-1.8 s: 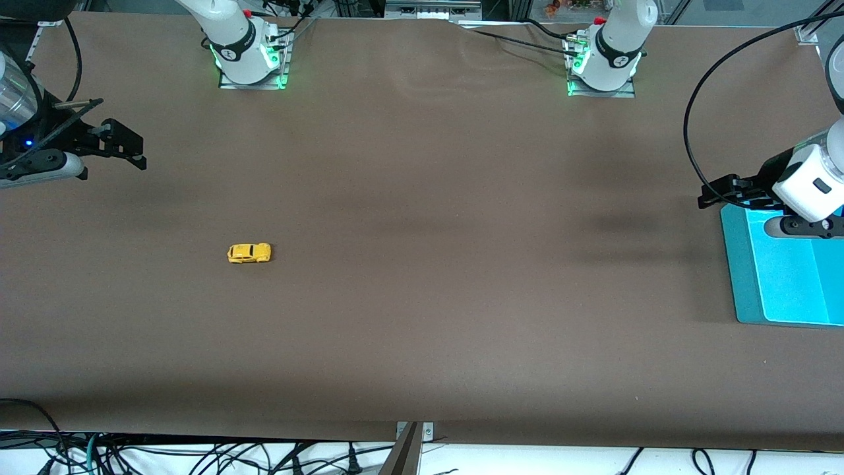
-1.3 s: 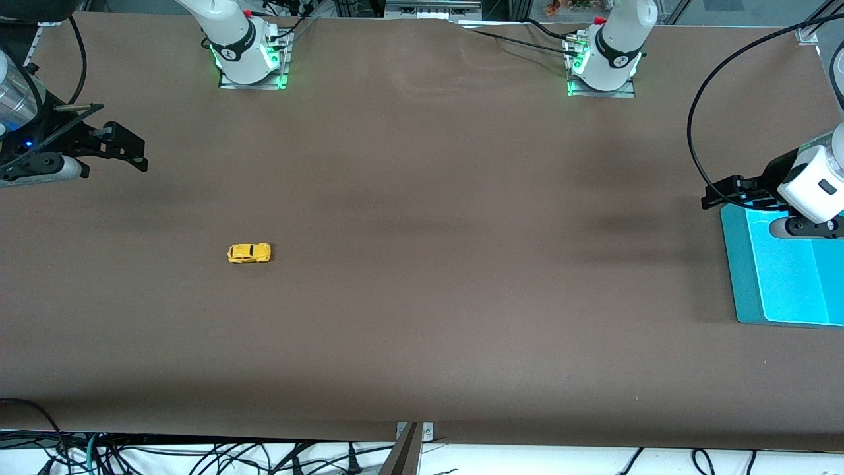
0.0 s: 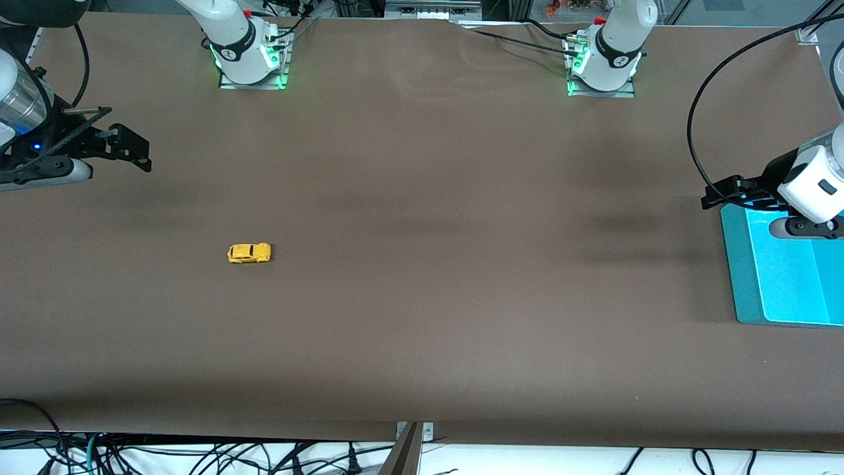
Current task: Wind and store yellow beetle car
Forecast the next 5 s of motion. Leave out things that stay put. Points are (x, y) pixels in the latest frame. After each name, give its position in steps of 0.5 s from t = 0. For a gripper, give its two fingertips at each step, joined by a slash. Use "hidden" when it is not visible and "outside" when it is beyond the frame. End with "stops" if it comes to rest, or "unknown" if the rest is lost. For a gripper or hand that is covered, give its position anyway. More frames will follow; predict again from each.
robot's right gripper: (94, 173)/(147, 167) (94, 173)/(147, 167) (95, 173)/(148, 166) (99, 168)/(151, 161) (123, 186)/(170, 170) (180, 227)/(207, 195) (216, 253)/(229, 219) (242, 264)/(250, 232) (247, 268)/(251, 236) (247, 266)/(251, 240) (249, 261)/(251, 247)

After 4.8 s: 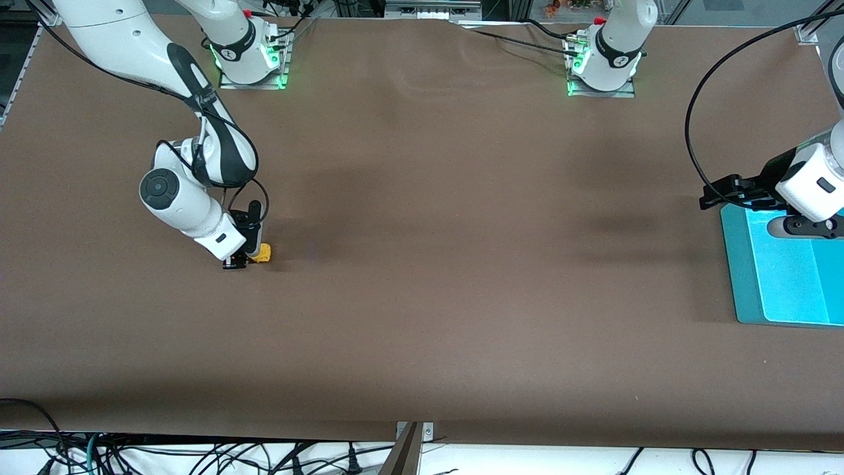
yellow beetle toy car: (249, 253) (241, 254) (232, 255) (223, 256) (199, 257) (181, 257) (197, 254) (279, 250) (424, 242) (565, 231) (684, 220)
robot's right gripper: (249, 262)/(251, 245) (249, 261)/(251, 247) (244, 261)/(247, 247) (222, 263)/(225, 249) (196, 263)/(198, 249) (170, 262)/(173, 248) (177, 266)/(181, 244) (187, 279)/(189, 246) (170, 282)/(176, 247) (132, 264)/(149, 225) (92, 223)/(133, 191)

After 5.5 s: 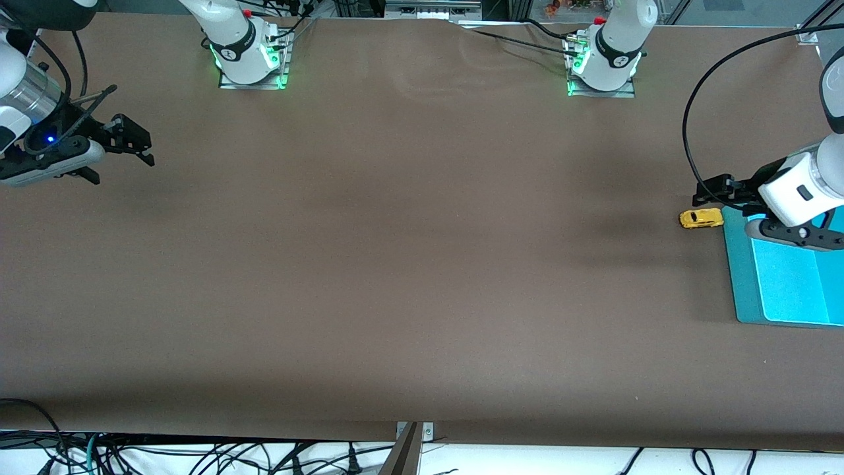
yellow beetle toy car: (702, 218) (702, 218) (702, 218) (702, 218) (702, 218) (702, 218) (702, 217) (705, 214) (719, 214) (755, 220) (789, 237)
robot's left gripper: (696, 201)/(742, 210) (691, 192)/(725, 221) (693, 188)/(710, 225) (699, 191)/(706, 226) (702, 191)/(707, 224) (698, 196)/(704, 228) (697, 203)/(701, 225) (700, 207)/(703, 222) (712, 206)/(714, 223) (760, 207)/(764, 226) (785, 231)/(785, 249)

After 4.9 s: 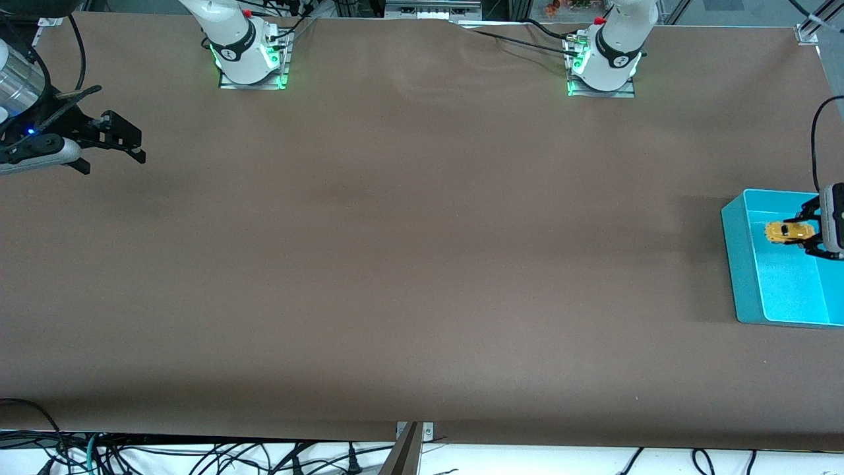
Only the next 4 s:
yellow beetle toy car: (790, 232) (783, 252) (777, 256) (773, 261) (771, 263) (770, 264) (770, 264) hidden hidden
robot's left gripper: (787, 223)/(788, 242) (785, 246)/(785, 263) (773, 249)/(772, 266) (762, 255)/(761, 271) (761, 251)/(760, 275) (791, 233)/(793, 271) (768, 215)/(786, 256) (679, 218)/(716, 248) (661, 212)/(709, 226)

